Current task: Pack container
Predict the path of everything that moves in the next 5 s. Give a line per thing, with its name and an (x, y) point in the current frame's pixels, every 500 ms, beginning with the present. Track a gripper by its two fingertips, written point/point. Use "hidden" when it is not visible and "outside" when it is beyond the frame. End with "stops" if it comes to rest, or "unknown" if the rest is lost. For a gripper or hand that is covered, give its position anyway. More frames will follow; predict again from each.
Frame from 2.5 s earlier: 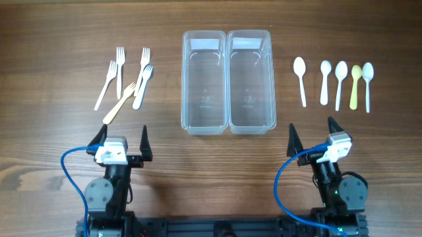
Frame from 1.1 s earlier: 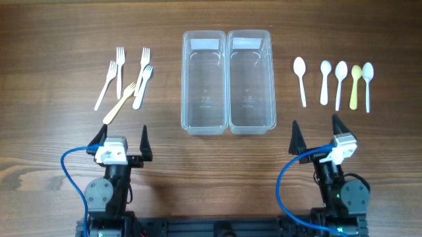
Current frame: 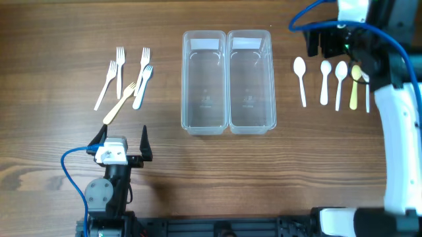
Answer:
white plastic spoon: (301, 81) (301, 81) (301, 81) (301, 81) (301, 81) (301, 81) (301, 81) (301, 81) (298, 80) (304, 65) (278, 36)
robot's right gripper: (304, 30)/(344, 19) (304, 23)/(343, 13) (304, 44)/(324, 42) (297, 60)/(317, 58) (299, 71)/(317, 70) (298, 76)/(315, 74) (297, 83)/(311, 82) (295, 80)/(305, 79) (298, 79)/(298, 79) (304, 60)/(305, 60) (276, 34)/(277, 34)

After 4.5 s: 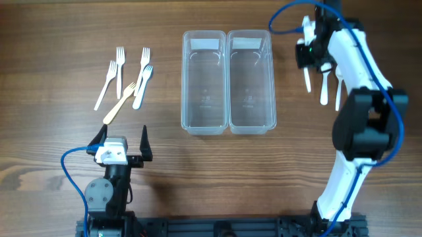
white plastic spoon: (304, 65) (278, 36) (248, 59) (247, 87) stops
white wide-handled spoon: (325, 82) (325, 82) hidden (325, 82) (325, 82) (325, 82) (325, 82) (326, 82) (328, 78) (326, 60) (275, 61)
robot's right gripper: (304, 60)/(305, 60) (276, 34)/(277, 34) (246, 63)/(246, 63) (241, 68)/(252, 66) (328, 43)/(343, 45) (336, 66)/(349, 68) (323, 82)/(334, 84) (325, 81)/(326, 81) (326, 79)/(327, 79) (333, 53)/(334, 53) (267, 59)/(268, 59)

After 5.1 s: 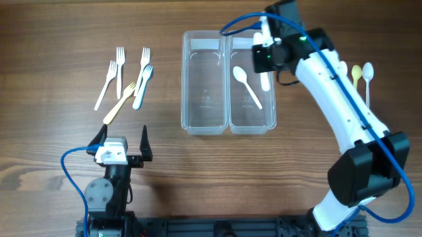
white wide-handled spoon: (262, 62) (251, 66) (256, 83) (258, 90) stops
white plastic spoon: (340, 85) (340, 85) (340, 85) (340, 85) (340, 85) (340, 85) (340, 85) (338, 85) (337, 77) (321, 49) (268, 49)
robot's right gripper: (259, 59)/(261, 59) (248, 61)/(256, 60) (279, 55)/(293, 54) (345, 51)/(360, 54) (343, 71)/(356, 74) (339, 77)/(352, 80) (334, 85)/(347, 87) (337, 85)/(339, 85) (337, 85)/(337, 85) (319, 40)/(320, 40) (264, 45)/(264, 45)

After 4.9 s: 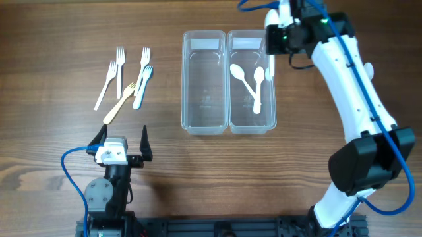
white plastic spoon: (272, 43) (249, 72) (249, 84) stops
robot's right gripper: (270, 43)/(270, 43) (248, 74)/(249, 74) (241, 77)/(252, 76) (290, 35)/(305, 35) (354, 53)/(372, 57) (351, 87)/(364, 90) (350, 87)/(363, 91) (353, 81)/(365, 84) (353, 79)/(365, 82) (351, 84)/(359, 86) (357, 82)/(357, 82)

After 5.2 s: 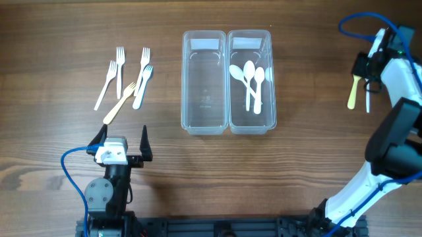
yellow plastic spoon: (355, 88) (355, 88) (355, 88) (354, 88) (351, 88) (356, 76) (319, 51) (282, 61) (249, 80) (238, 88) (238, 88)
robot's right gripper: (364, 68)/(368, 69) (362, 60)/(378, 64) (351, 78)/(364, 81) (351, 80)/(357, 82) (352, 86)/(353, 87) (358, 71)/(359, 71) (320, 43)/(321, 44) (263, 50)/(265, 50) (248, 53)/(262, 53) (276, 52)/(289, 53) (365, 61)/(384, 66)

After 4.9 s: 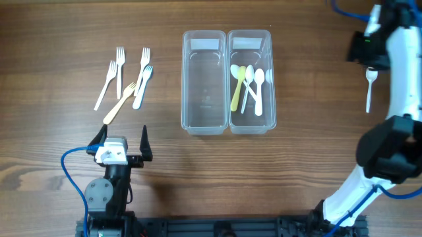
translucent white spoon: (370, 86) (370, 86) (370, 86) (369, 86) (360, 73) (333, 60) (299, 75) (264, 91) (243, 100) stops
robot's right gripper: (353, 59)/(372, 64) (380, 74)/(396, 79) (369, 83)/(384, 88) (366, 86)/(373, 88) (365, 84)/(365, 84) (319, 38)/(320, 38) (256, 54)/(256, 54) (240, 81)/(248, 81) (248, 58)/(261, 58) (339, 39)/(369, 48) (348, 37)/(382, 49)

